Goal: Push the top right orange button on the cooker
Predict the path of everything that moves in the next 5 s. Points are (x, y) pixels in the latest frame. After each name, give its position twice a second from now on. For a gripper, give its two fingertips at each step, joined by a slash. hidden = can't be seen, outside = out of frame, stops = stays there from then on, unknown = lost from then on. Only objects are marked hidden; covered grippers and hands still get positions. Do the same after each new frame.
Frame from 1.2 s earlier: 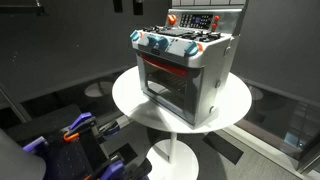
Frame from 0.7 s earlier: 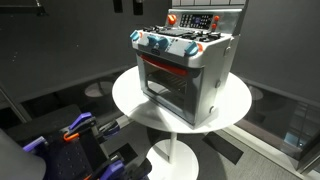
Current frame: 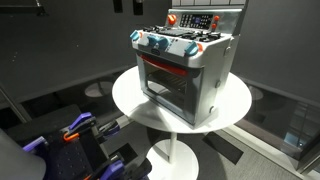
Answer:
black robot gripper: (118, 12)/(138, 15) (125, 12)/(146, 15) (146, 9)/(168, 10) (171, 7)/(194, 7) (191, 10)/(213, 10) (205, 14)/(227, 14) (211, 18)/(232, 18) (214, 20)/(235, 20) (214, 21)/(235, 21) (214, 22)/(234, 23) (208, 21)/(227, 22)

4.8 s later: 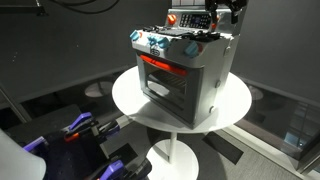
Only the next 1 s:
black robot gripper: (214, 23)/(234, 24) (199, 17)/(218, 20) (177, 16)/(196, 18)

